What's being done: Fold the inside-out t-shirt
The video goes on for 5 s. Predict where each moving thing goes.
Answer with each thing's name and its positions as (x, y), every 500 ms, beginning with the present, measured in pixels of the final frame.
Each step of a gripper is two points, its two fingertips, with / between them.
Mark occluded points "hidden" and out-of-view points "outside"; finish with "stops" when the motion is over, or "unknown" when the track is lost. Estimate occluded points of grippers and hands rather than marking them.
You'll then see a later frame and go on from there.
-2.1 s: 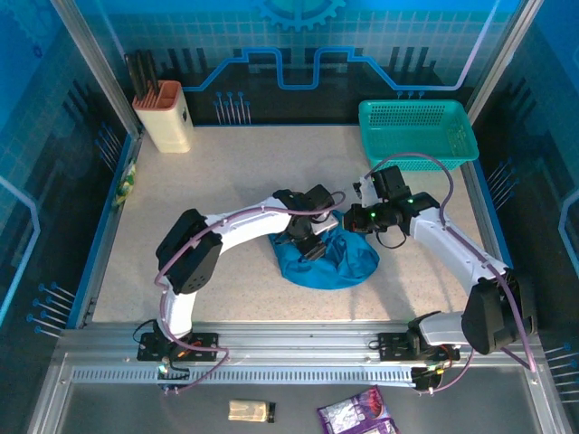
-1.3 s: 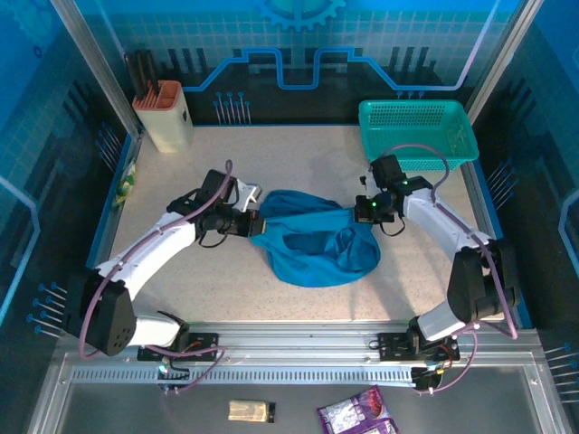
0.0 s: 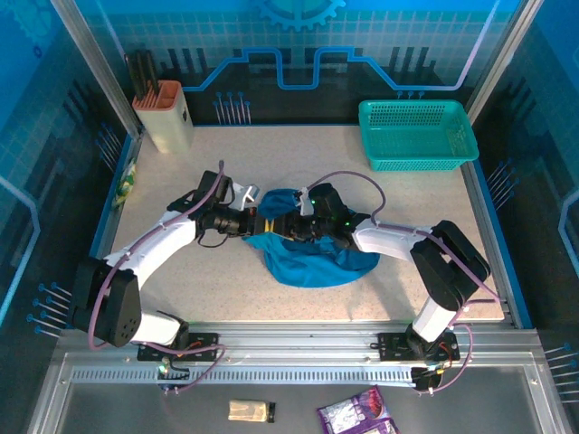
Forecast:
blue t-shirt: (311, 241) (311, 241) (323, 235) (331, 236) (336, 237) (337, 238) (338, 241) (338, 241) (338, 241) (357, 192) (380, 129)
robot's left gripper: (268, 228)/(268, 228) (267, 229)/(268, 228) (254, 225)/(266, 224) (270, 220)/(284, 219) (291, 220)/(302, 220) (294, 243)/(305, 241) (303, 248)/(315, 245) (304, 254)/(315, 259) (303, 250)/(311, 255) (309, 220)/(309, 220) (262, 83)/(262, 84)
robot's right gripper: (271, 229)/(277, 232) (276, 229)/(277, 230) (351, 212)/(352, 212) (398, 230)/(398, 230) (397, 232)/(398, 232) (396, 230)/(397, 230) (395, 229)/(395, 229) (394, 229)/(395, 229) (394, 225)/(395, 225) (403, 193)/(404, 193) (458, 78)/(459, 78)

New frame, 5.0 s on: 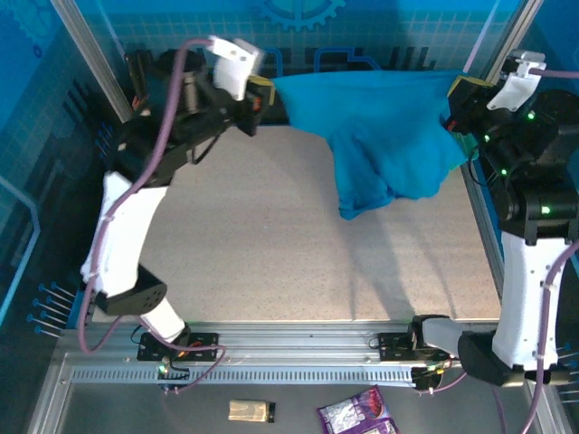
blue t-shirt: (380, 129) (312, 160) (319, 222) (313, 243) (310, 248) (309, 250) (309, 250) (310, 250) (312, 248) (316, 247) (318, 242)
robot's left gripper: (268, 85)/(268, 85) (210, 74)/(210, 74) (301, 127)/(301, 127) (319, 170)/(319, 170) (310, 185)/(310, 185) (310, 189)/(310, 189) (310, 192)/(310, 192) (297, 184)/(305, 196) (240, 228)/(259, 230) (228, 274)/(248, 270) (237, 278)/(240, 278)
robot's right gripper: (459, 79)/(460, 79) (410, 85)/(410, 85) (392, 176)/(401, 179) (343, 168)/(354, 159) (324, 192)/(325, 175) (320, 188)/(320, 179) (318, 189)/(318, 180) (319, 186)/(319, 185) (377, 179)/(377, 179) (391, 181)/(392, 180) (393, 178)/(393, 178)

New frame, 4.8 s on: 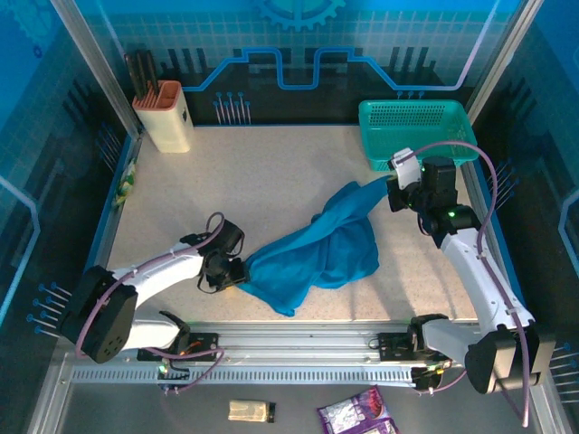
blue t-shirt: (317, 247) (322, 227) (328, 190) (321, 223) (321, 223) (320, 223) (323, 217) (321, 221) stops
robot's left gripper: (233, 284)/(244, 281) (231, 193)/(232, 193) (214, 178)/(215, 177) (243, 257)/(254, 254) (262, 242)/(275, 242) (250, 256)/(252, 255) (252, 221)/(254, 220) (233, 275)/(244, 269) (246, 266)/(261, 262) (244, 265)/(253, 263) (247, 261)/(253, 259)
robot's right gripper: (391, 180)/(392, 180) (412, 147)/(412, 146) (447, 152)/(448, 152) (428, 192)/(429, 192) stops

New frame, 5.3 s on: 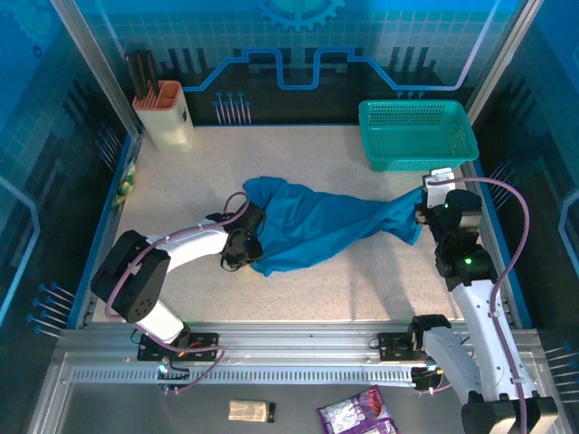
blue t-shirt: (319, 223) (331, 201) (343, 178) (355, 156) (316, 147) (303, 173) (301, 195) (300, 202) stops
robot's left gripper: (249, 261)/(253, 260) (246, 236)/(246, 236) (186, 111)/(186, 111) (182, 102)/(182, 102) (147, 49)/(147, 49) (159, 75)/(159, 75) (205, 103)/(205, 103) (213, 144)/(222, 138) (207, 239)/(219, 234) (206, 246)/(216, 243) (209, 240)/(214, 239)
robot's right gripper: (430, 188)/(431, 188) (431, 181)/(432, 181) (444, 134)/(445, 134) (520, 76)/(521, 76) (455, 98)/(456, 97) (467, 88)/(469, 88) (395, 100)/(402, 100) (386, 135)/(400, 136) (379, 208)/(390, 211) (363, 243)/(374, 246) (363, 251)/(374, 255)

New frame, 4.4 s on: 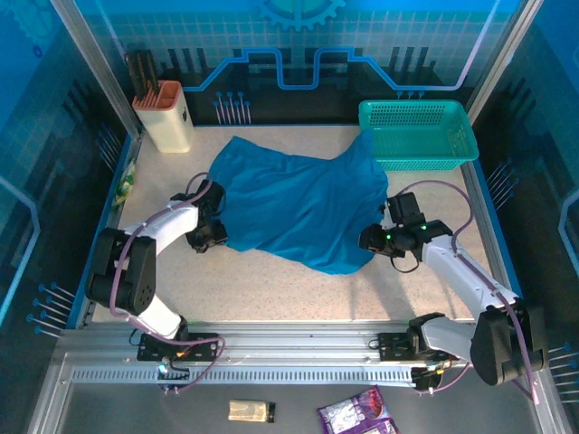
blue t-shirt: (300, 202) (300, 202) (300, 201) (300, 201) (298, 207) (298, 227) (297, 235) (296, 237) (297, 236) (309, 229) (319, 226)
robot's left gripper: (206, 247)/(217, 243) (208, 239)/(215, 238) (211, 238)/(211, 238) (210, 224)/(210, 224) (167, 173)/(168, 173) (198, 206)/(199, 206) (198, 202)/(199, 202) (198, 202)/(198, 202) (193, 188)/(193, 188) (190, 162)/(190, 162) (227, 196)/(227, 195)
robot's right gripper: (363, 242)/(374, 245) (363, 250)/(374, 254) (359, 259)/(370, 264) (366, 252)/(367, 253) (414, 189)/(415, 189) (392, 202)/(399, 206) (388, 256)/(398, 263) (379, 266)/(380, 267) (419, 192)/(419, 192) (446, 164)/(447, 165) (433, 199)/(434, 200)

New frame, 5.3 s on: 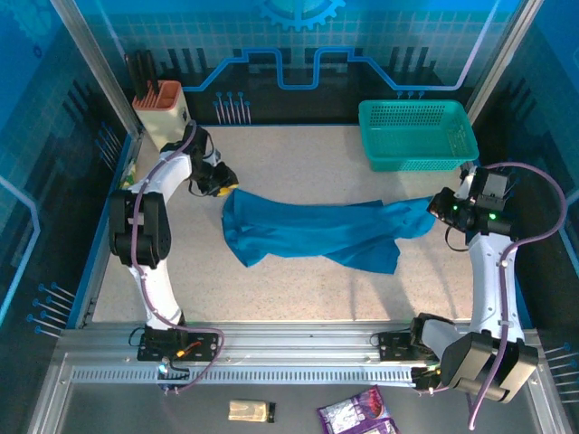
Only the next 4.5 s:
blue t-shirt: (324, 230) (324, 231) (324, 231) (323, 221) (317, 171) (327, 158) (338, 145) (335, 153) (324, 174) (313, 195)
robot's left gripper: (229, 190)/(236, 186) (230, 218)/(240, 213) (242, 226)/(249, 222) (248, 221)/(248, 221) (183, 112)/(183, 111) (164, 84)/(164, 84) (137, 47)/(137, 47) (138, 60)/(138, 60) (126, 91)/(127, 91) (100, 88)/(100, 88)
robot's right gripper: (435, 203)/(435, 203) (434, 201)/(434, 202) (432, 201)/(433, 201) (433, 199)/(433, 199) (462, 133)/(462, 133) (547, 69)/(548, 70) (516, 80)/(517, 80) (530, 74)/(531, 75) (543, 97)/(544, 97) (544, 65)/(545, 65)

